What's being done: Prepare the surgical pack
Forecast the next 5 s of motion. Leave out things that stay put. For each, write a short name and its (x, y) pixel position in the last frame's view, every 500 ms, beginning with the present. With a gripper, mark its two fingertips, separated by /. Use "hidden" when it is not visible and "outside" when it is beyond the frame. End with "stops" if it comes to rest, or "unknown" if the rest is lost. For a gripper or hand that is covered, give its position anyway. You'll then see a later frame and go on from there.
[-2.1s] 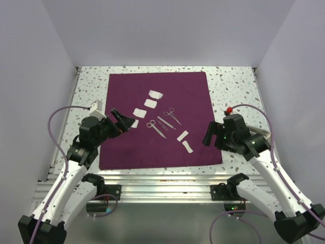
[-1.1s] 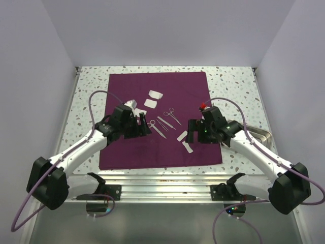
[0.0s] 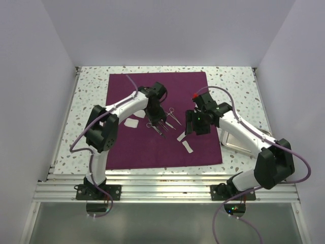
steel tweezers: (162, 126) (162, 126) (163, 126) (163, 126) (165, 126) (170, 130) (172, 131) (182, 130) (230, 130) (239, 132) (245, 133)
robot's left gripper: (159, 126)/(164, 123) (161, 125)/(165, 123) (160, 126)/(163, 124) (161, 126)/(162, 125) (165, 125)/(165, 125) (170, 128)/(170, 128) (171, 128)/(171, 128) (165, 123)/(172, 123) (142, 121)/(149, 121) (137, 120)/(145, 120) (142, 122)/(150, 121)
robot's right gripper: (186, 134)/(196, 134) (190, 137)/(200, 138) (193, 133)/(204, 134) (193, 133)/(203, 135) (182, 123)/(190, 126) (172, 118)/(178, 123) (169, 124)/(173, 127) (182, 124)/(183, 124) (235, 131)/(236, 131) (249, 137)/(249, 137) (243, 124)/(246, 132)

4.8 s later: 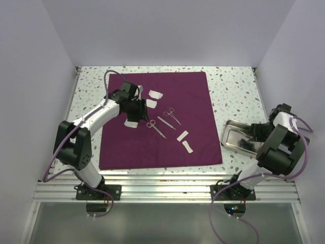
robot's left gripper: (140, 121)/(148, 120) (146, 122)/(152, 119) (151, 129)/(158, 127) (152, 131)/(157, 129) (152, 132)/(156, 130) (155, 131)/(155, 131) (152, 130)/(152, 130) (147, 132)/(154, 130) (150, 131)/(155, 130) (150, 136)/(156, 134) (152, 136)/(154, 135)
robot's right gripper: (248, 133)/(249, 141) (207, 114)/(216, 118) (205, 122)/(215, 124) (203, 124)/(212, 126) (203, 125)/(213, 127) (203, 125)/(212, 127) (192, 121)/(200, 124) (183, 121)/(191, 123) (183, 124)/(191, 126) stops

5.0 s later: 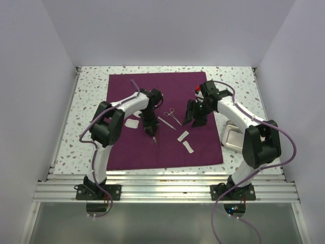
steel scissors: (151, 133) (151, 132) (150, 131) (158, 128) (165, 126) (170, 127) (197, 125) (240, 127) (240, 135) stops
robot's left gripper: (152, 136)/(154, 135) (152, 136)/(153, 135) (151, 134)/(152, 134) (162, 127)/(163, 127) (165, 127)/(166, 127) (169, 126)/(170, 125) (159, 121)/(165, 121) (147, 118)/(154, 118) (151, 117)/(159, 116) stops
robot's right gripper: (184, 124)/(191, 126) (183, 124)/(191, 127) (181, 125)/(189, 127) (168, 117)/(175, 121) (165, 117)/(171, 121) (165, 119)/(167, 120) (193, 117)/(193, 117) (244, 127)/(244, 127) (246, 134)/(246, 136) (232, 108)/(239, 115) (178, 108)/(187, 108)

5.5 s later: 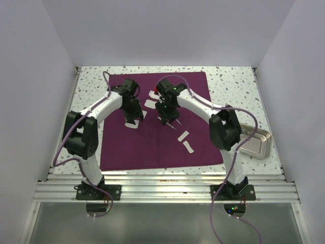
robot's left gripper: (136, 124)/(143, 121) (135, 126)/(142, 124) (134, 125)/(141, 123) (134, 125)/(141, 123) (134, 126)/(141, 124) (136, 126)/(142, 124) (144, 127)/(150, 124) (162, 127)/(166, 126) (161, 135)/(165, 135) stops
robot's right gripper: (164, 124)/(170, 122) (167, 127)/(172, 124) (168, 127)/(173, 124) (169, 128)/(173, 126) (171, 127)/(173, 126) (172, 126)/(172, 126) (164, 131)/(164, 131) (183, 120)/(189, 121) (190, 126)/(195, 127) stops

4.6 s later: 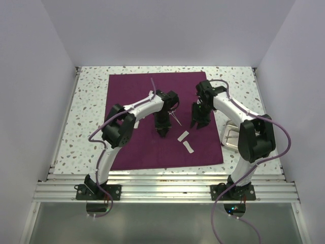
steel scalpel handle: hidden hidden (164, 127) hidden hidden hidden hidden (212, 108) (239, 130) stops
robot's left gripper: (162, 136)/(164, 136) (162, 137)/(164, 136) (163, 136)/(163, 136) (164, 135)/(164, 135) (164, 134)/(164, 134) (164, 135)/(164, 135) (157, 133)/(164, 133) (150, 128)/(158, 129) (151, 123)/(159, 124) (151, 118)/(159, 118) (143, 121)/(152, 121)
robot's right gripper: (191, 127)/(197, 128) (191, 127)/(197, 128) (190, 127)/(196, 128) (182, 123)/(187, 125) (170, 122)/(175, 126) (162, 126)/(166, 129) (164, 128)/(164, 128) (218, 108)/(218, 108) (239, 132)/(240, 133) (224, 103)/(232, 109) (173, 112)/(183, 110)

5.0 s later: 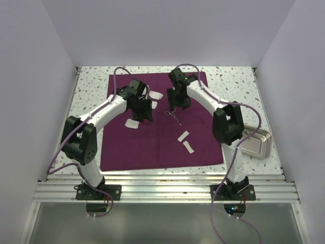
ring-handled steel forceps: (173, 115) (173, 115) (173, 115) (174, 115) (173, 116) (180, 113) (237, 115) (246, 135) (246, 142) stops
robot's left gripper: (143, 121)/(152, 121) (143, 124)/(152, 123) (143, 124)/(152, 123) (143, 123)/(151, 122) (143, 124)/(151, 123) (144, 124)/(152, 123) (143, 126)/(151, 125) (143, 124)/(151, 124) (130, 118)/(140, 117) (122, 120)/(130, 118) (126, 124)/(132, 122)
robot's right gripper: (173, 110)/(183, 109) (175, 118)/(180, 116) (175, 122)/(179, 120) (177, 121)/(177, 121) (175, 122)/(175, 122) (179, 119)/(180, 119) (227, 117)/(227, 118) (240, 137)/(240, 137) (241, 131)/(243, 138) (193, 105)/(201, 109) (188, 112)/(196, 114)

